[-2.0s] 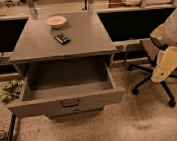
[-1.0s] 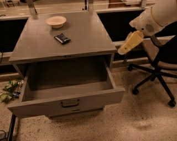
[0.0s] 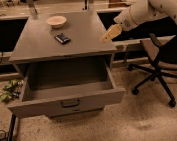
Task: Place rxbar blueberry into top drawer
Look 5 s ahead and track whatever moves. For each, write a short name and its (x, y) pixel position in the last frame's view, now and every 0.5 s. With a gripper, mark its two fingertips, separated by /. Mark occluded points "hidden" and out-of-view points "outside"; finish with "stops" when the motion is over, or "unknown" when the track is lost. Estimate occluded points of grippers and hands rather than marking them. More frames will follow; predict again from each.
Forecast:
gripper with yellow fingers: (101, 42)/(105, 36) (83, 39)/(87, 34) (69, 39)/(72, 34) (67, 39)/(71, 34) (62, 38)/(66, 33) (59, 40)/(63, 35) (55, 42)/(60, 36) (54, 43)/(59, 36) (54, 43)/(60, 37) (54, 43)/(60, 37) (56, 41)/(59, 37)

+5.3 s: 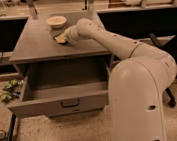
dark blue snack bar: (61, 39) (60, 38) (61, 35) (57, 37) (50, 45) (41, 56) (41, 70) (49, 82) (54, 84) (55, 81) (55, 83)
gripper with yellow fingers: (56, 40)/(59, 37) (56, 40)/(58, 37) (56, 36)/(59, 33) (53, 38)/(56, 34) (46, 46)/(48, 43) (36, 58)/(39, 54) (36, 72)/(39, 67) (45, 84)/(47, 79) (50, 85)/(52, 82) (51, 83)/(53, 80) (51, 84)/(53, 81)

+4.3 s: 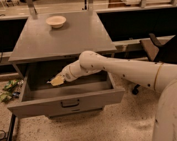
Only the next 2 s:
dark blue snack bar: (55, 81) (55, 82) (57, 85) (59, 87) (61, 90)
gripper with yellow fingers: (51, 83)/(53, 79) (51, 84)/(53, 80) (50, 80)/(53, 76) (49, 74)/(53, 70) (48, 68)/(53, 63)

